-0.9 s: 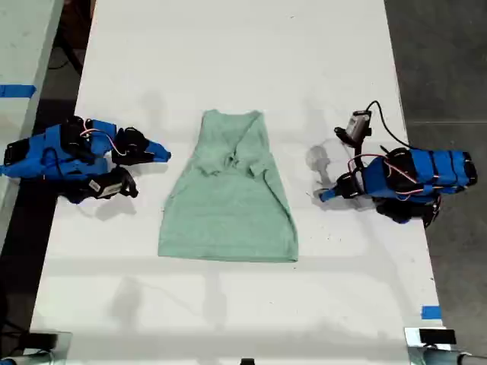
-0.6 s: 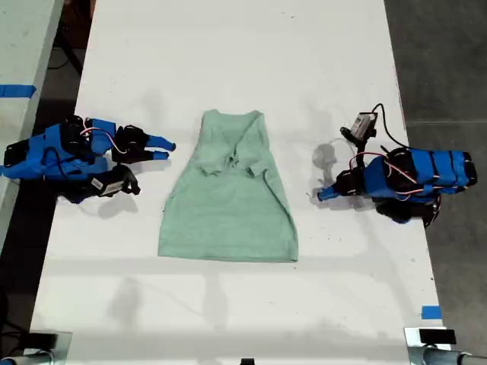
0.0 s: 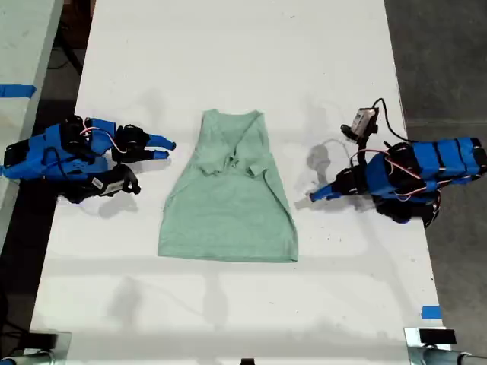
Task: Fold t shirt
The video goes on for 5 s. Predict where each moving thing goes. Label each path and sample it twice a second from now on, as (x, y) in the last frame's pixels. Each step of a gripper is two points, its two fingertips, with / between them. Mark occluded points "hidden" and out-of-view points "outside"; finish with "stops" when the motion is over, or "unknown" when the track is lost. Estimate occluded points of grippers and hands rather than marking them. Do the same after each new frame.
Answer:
robot's right gripper: (328, 198)/(316, 198) (307, 212)/(294, 213) (296, 217)/(288, 217) (280, 211)/(279, 212) (245, 213)/(241, 214) (254, 209)/(239, 215) (302, 201)/(288, 204) (326, 202)/(321, 202) stops

